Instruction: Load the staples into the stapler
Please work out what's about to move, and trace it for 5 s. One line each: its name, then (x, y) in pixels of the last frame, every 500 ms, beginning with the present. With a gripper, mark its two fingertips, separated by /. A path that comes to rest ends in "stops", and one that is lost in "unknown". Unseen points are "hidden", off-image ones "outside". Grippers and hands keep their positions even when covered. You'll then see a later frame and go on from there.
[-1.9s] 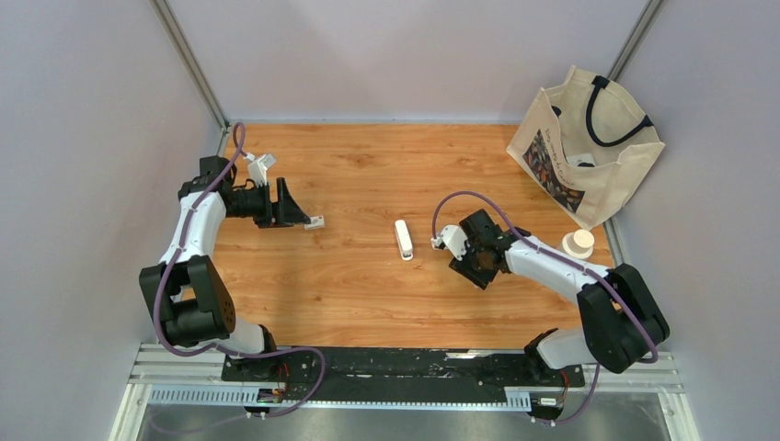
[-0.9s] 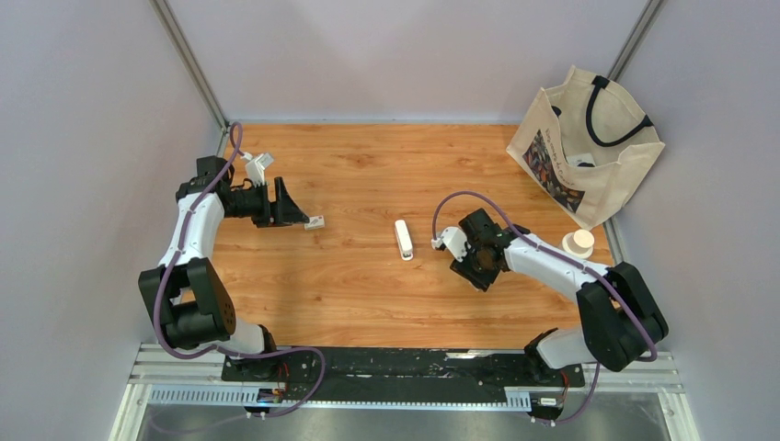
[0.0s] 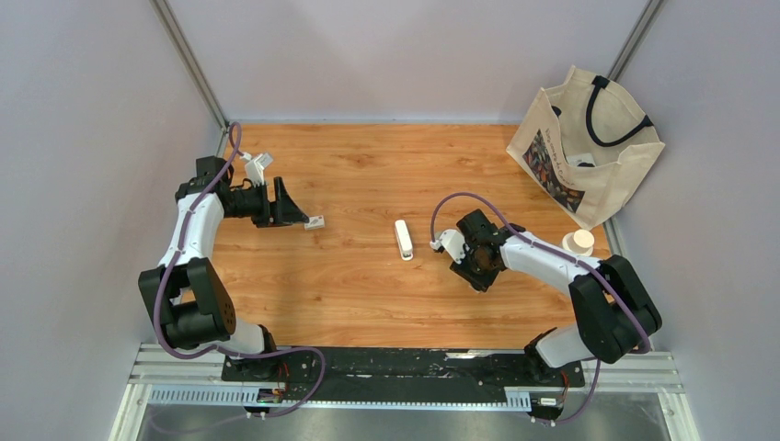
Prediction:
small white staple box tray: hidden (485, 279) (486, 277) (487, 276) (488, 275) (490, 275) hidden hidden (512, 255) stops
robot's left gripper: (292, 222)/(308, 219) (292, 222)/(308, 218) (292, 222)/(308, 218) (292, 221)/(308, 218) (292, 221)/(307, 218) (292, 221)/(307, 218) (292, 221)/(307, 218) (292, 220)/(308, 217) (292, 220)/(308, 217) (309, 217)/(325, 227) (317, 225)/(331, 240)
robot's right gripper: (477, 288)/(480, 281) (487, 277)/(491, 271) (487, 267)/(491, 261) (463, 277)/(467, 271) (460, 284)/(464, 277) (461, 287)/(468, 273) (480, 281)/(489, 265) (506, 261)/(519, 247) (480, 236)/(501, 213) (452, 237)/(466, 208) (449, 247)/(459, 220)

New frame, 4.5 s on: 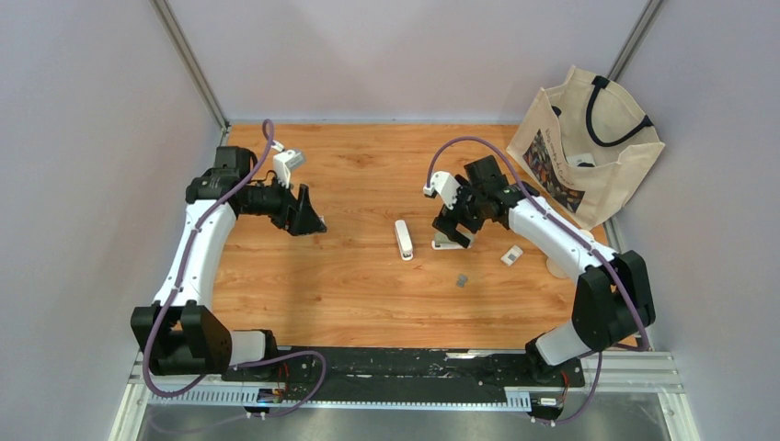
white stapler: (403, 239) (403, 239) (403, 239) (403, 239) (403, 239) (403, 239) hidden hidden (391, 248) (381, 256) (384, 265)
robot's left gripper: (311, 217)/(326, 228) (317, 226)/(331, 240) (322, 207)/(331, 233) (387, 209)/(370, 235) (416, 214)/(392, 230) (417, 231)/(394, 242) (412, 239)/(397, 247) (409, 244)/(401, 250) (393, 245)/(390, 254) (386, 245)/(385, 254) (384, 256)/(382, 264)
robot's right gripper: (451, 238)/(464, 209) (449, 247)/(459, 220) (432, 226)/(451, 202) (479, 232)/(505, 212) (491, 233)/(519, 216) (490, 235)/(518, 218) (490, 235)/(517, 218) (488, 236)/(516, 219) (479, 240)/(503, 219) (437, 254)/(447, 223) (405, 257)/(407, 229)

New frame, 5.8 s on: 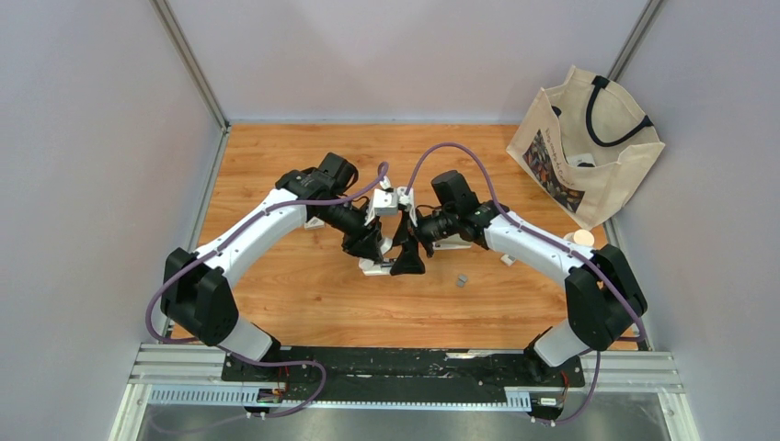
white stapler: (383, 263) (382, 262) (382, 261) (380, 252) (378, 241) (376, 230) (374, 226) (373, 223) (376, 229) (378, 234) (374, 222)
robot's left gripper: (385, 252)/(384, 261) (384, 249)/(384, 258) (385, 249)/(384, 258) (383, 246)/(383, 254) (375, 226)/(376, 234) (363, 215)/(365, 221) (358, 208)/(358, 214) (357, 208)/(358, 214) (360, 202)/(362, 211) (360, 192)/(364, 208) (335, 169)/(345, 185)
robot's right gripper: (390, 272)/(391, 246) (389, 273)/(391, 248) (389, 275)/(391, 250) (390, 269)/(390, 261) (395, 252)/(395, 244) (395, 242)/(396, 234) (396, 234)/(397, 226) (396, 234)/(397, 226) (395, 242)/(396, 234) (395, 247)/(396, 239) (394, 239)/(397, 231)

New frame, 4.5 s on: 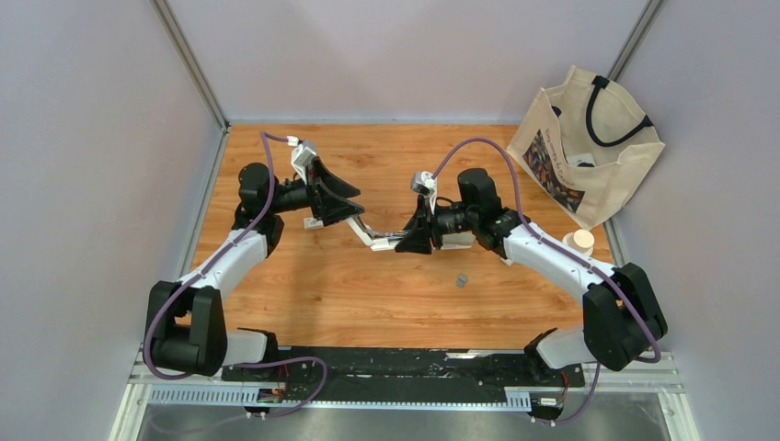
white stapler: (378, 234) (374, 222) (369, 210) (364, 206) (360, 211) (359, 213) (357, 215) (357, 217) (356, 222) hidden hidden
robot's left gripper: (360, 192)/(364, 208) (336, 170)/(346, 185) (254, 203)/(275, 211) (250, 236)/(268, 242) stops
robot's right gripper: (395, 247)/(396, 239) (394, 239)/(397, 231) (391, 227)/(397, 220) (378, 225)/(386, 219) (373, 229)/(380, 223) (372, 231)/(380, 225) (367, 233)/(375, 228) (367, 237)/(375, 231) (367, 243)/(375, 238) (363, 249)/(371, 244) (362, 251)/(370, 246)

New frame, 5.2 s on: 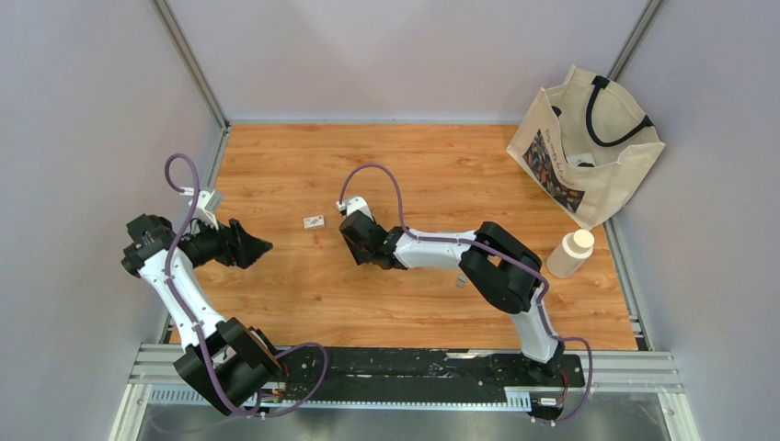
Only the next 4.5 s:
robot's left gripper: (251, 236)/(271, 244) (251, 236)/(271, 244) (252, 236)/(273, 244) (254, 223)/(276, 236) (283, 205)/(302, 223) (303, 202)/(320, 221) stops
robot's right gripper: (359, 252)/(371, 245) (356, 254)/(375, 243) (364, 242)/(383, 224) (459, 250)/(479, 230) (470, 246)/(489, 226) (465, 230)/(484, 210) (444, 227)/(465, 213) (447, 238)/(464, 234) (444, 243)/(456, 241) (453, 240)/(461, 238)

